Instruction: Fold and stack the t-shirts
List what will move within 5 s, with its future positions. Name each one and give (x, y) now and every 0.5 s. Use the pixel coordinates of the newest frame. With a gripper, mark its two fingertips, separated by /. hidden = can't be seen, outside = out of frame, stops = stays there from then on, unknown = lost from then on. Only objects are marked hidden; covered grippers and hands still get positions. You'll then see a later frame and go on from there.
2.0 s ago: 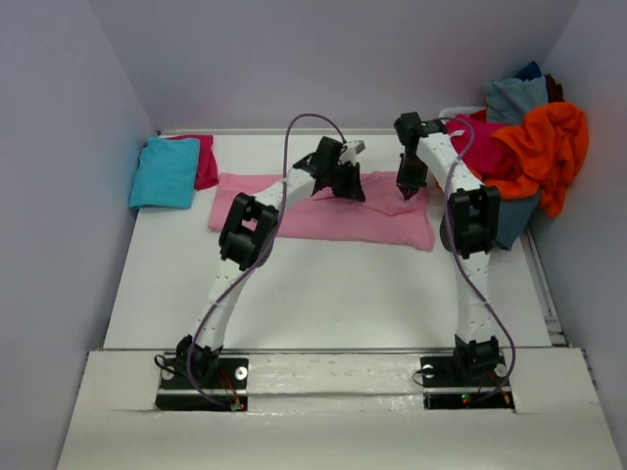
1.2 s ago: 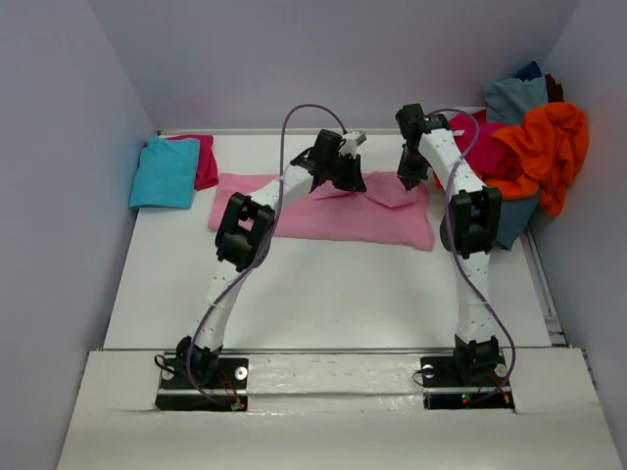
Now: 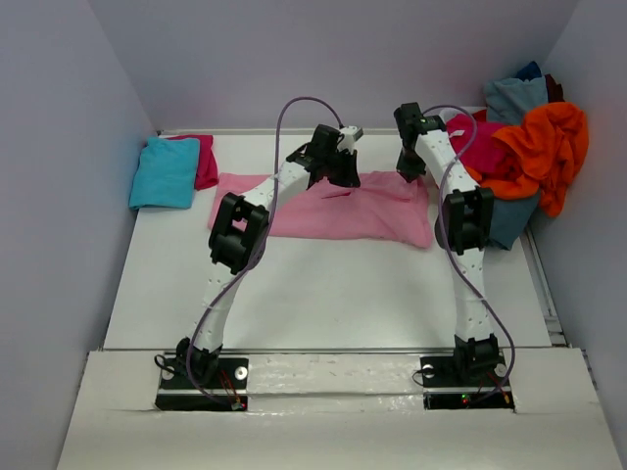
pink t-shirt: (324, 207) (324, 207) (324, 207) (324, 207) (324, 207) (324, 207) (324, 208) (325, 215) (329, 227) (328, 234) (328, 234)
robot's left gripper: (360, 184)/(360, 184) (347, 192)/(363, 196) (336, 195)/(354, 199) (323, 182)/(344, 186) (272, 187)/(294, 187) (233, 204)/(255, 202) (232, 213)/(253, 209) (242, 232)/(263, 227) (247, 267)/(270, 262) (244, 303)/(268, 299) (248, 271)/(273, 267)
robot's right gripper: (412, 180)/(412, 180) (410, 173)/(413, 174) (403, 168)/(422, 173) (397, 194)/(415, 199) (395, 220)/(413, 225) (390, 226)/(407, 231) (387, 232)/(404, 237) (391, 232)/(408, 237) (393, 200)/(410, 205) (389, 194)/(406, 200) (389, 204)/(406, 209)

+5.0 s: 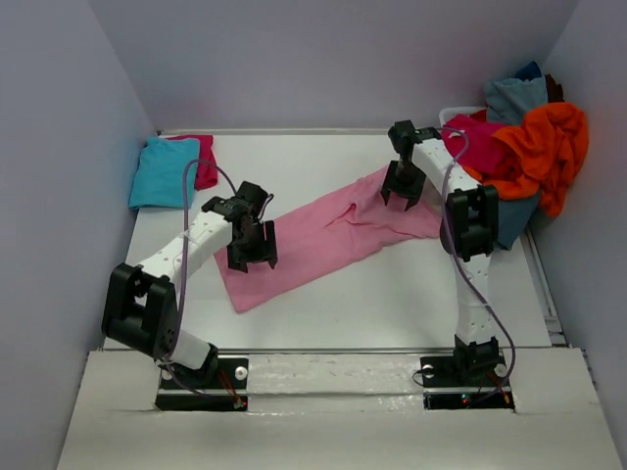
pink t-shirt: (328, 234) (328, 234) (328, 234) (327, 234) (321, 235) (312, 245) (311, 255) stops
robot's left gripper: (248, 271)/(273, 267) (256, 254)/(279, 254) (257, 255)/(280, 254) (258, 259)/(281, 257) (257, 264)/(280, 263) (258, 287)/(281, 286) (276, 324)/(298, 328) (303, 312)/(324, 319) (292, 310)/(315, 316) (286, 263)/(309, 266) (282, 271)/(305, 276)
robot's right gripper: (389, 204)/(406, 209) (397, 225)/(415, 231) (396, 231)/(414, 237) (393, 227)/(410, 234) (389, 219)/(406, 226) (378, 200)/(394, 208) (367, 200)/(382, 207) (366, 200)/(381, 207) (367, 204)/(383, 210) (355, 223)/(373, 227) (338, 233)/(355, 236)

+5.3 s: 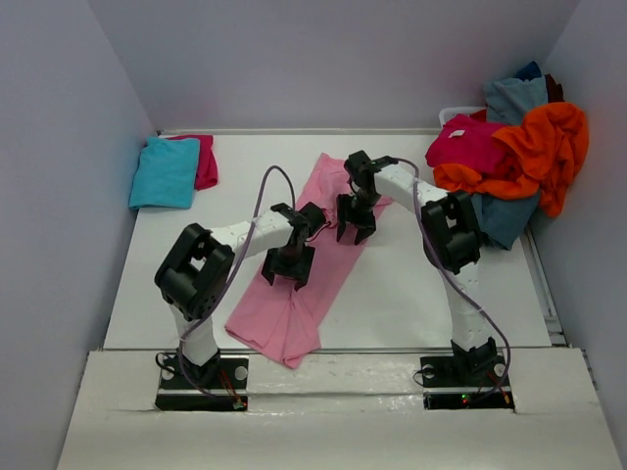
pink t-shirt: (313, 258) (313, 258) (312, 258) (312, 258) (312, 257) (312, 256) (312, 256) (312, 256) (316, 265) (326, 270) (335, 266)
robot's left gripper: (273, 283)/(296, 289) (265, 292)/(288, 298) (259, 298)/(282, 304) (253, 302)/(277, 308) (278, 264)/(302, 271) (303, 271)/(324, 282) (285, 286)/(306, 296) (276, 297)/(297, 308) (286, 309)/(305, 322) (317, 307)/(335, 320) (338, 298)/(356, 310)
robot's right gripper: (337, 240)/(354, 243) (334, 238)/(351, 241) (334, 238)/(351, 242) (335, 237)/(352, 241) (339, 230)/(355, 234) (350, 203)/(366, 207) (355, 217)/(372, 221) (360, 209)/(376, 214) (361, 199)/(377, 205) stops

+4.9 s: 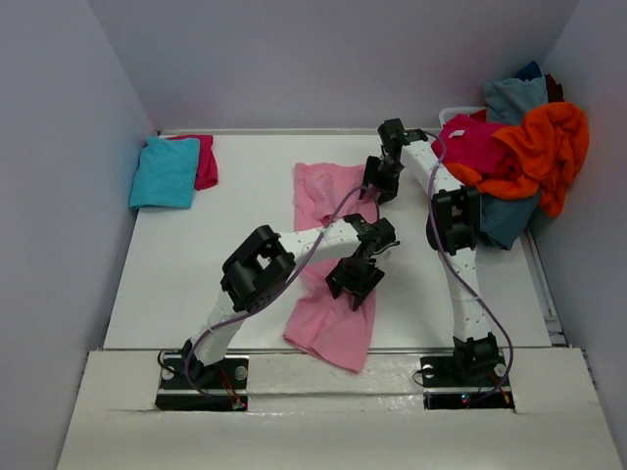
robot's left gripper: (338, 298)/(356, 310) (330, 307)/(349, 318) (322, 323)/(341, 333) (315, 336)/(335, 345) (318, 345)/(336, 352) (330, 262)/(351, 266) (308, 221)/(327, 220) (308, 216)/(327, 213) (314, 212)/(331, 208) (305, 221)/(321, 216) (312, 217)/(327, 211)
robot's right gripper: (362, 198)/(378, 204) (362, 192)/(378, 198) (359, 190)/(375, 196) (359, 190)/(375, 196) (363, 188)/(381, 194) (361, 192)/(379, 198) (353, 206)/(372, 211) (346, 237)/(363, 241) (350, 245)/(365, 249) (351, 249)/(366, 253) (353, 249)/(358, 250)

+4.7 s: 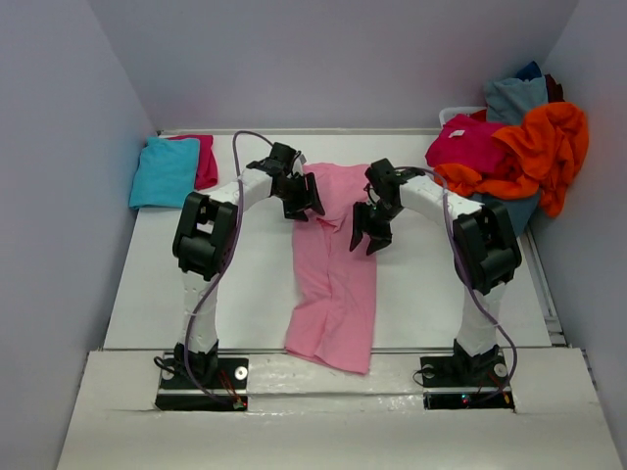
robot's left gripper: (309, 219)/(324, 213) (313, 217)/(328, 211) (307, 221)/(323, 215) (305, 217)/(319, 210) (313, 224)/(324, 216) (310, 224)/(322, 215) (309, 217)/(319, 209) (309, 218)/(317, 212) (309, 216)/(314, 213) (309, 216)/(312, 214) (304, 197)/(307, 195)
robot's right gripper: (350, 250)/(365, 254) (355, 251)/(355, 251) (357, 257)/(357, 257) (357, 258)/(357, 258) (358, 261)/(358, 261) (357, 259)/(357, 259) (351, 244)/(351, 244) (353, 248)/(353, 248) stops

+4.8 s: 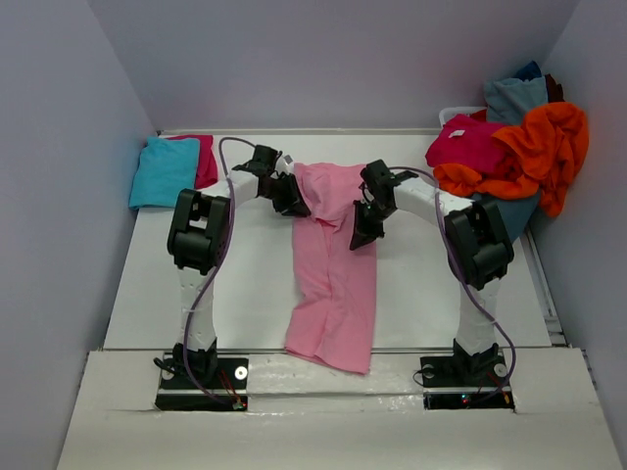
robot's left gripper: (306, 213)/(309, 212) (304, 195)/(308, 193) (307, 199)/(314, 194) (312, 195)/(318, 191) (311, 196)/(315, 193) (309, 194)/(309, 194) (304, 193)/(313, 187) (305, 193)/(317, 183) (312, 184)/(321, 175) (314, 180)/(320, 173) (310, 168)/(316, 161)
robot's right gripper: (350, 248)/(350, 248) (351, 254)/(351, 254) (351, 254)/(351, 254) (352, 254)/(352, 254) (352, 254)/(352, 254) (352, 255)/(352, 255) (354, 258)/(354, 258) (356, 261)/(356, 261) stops

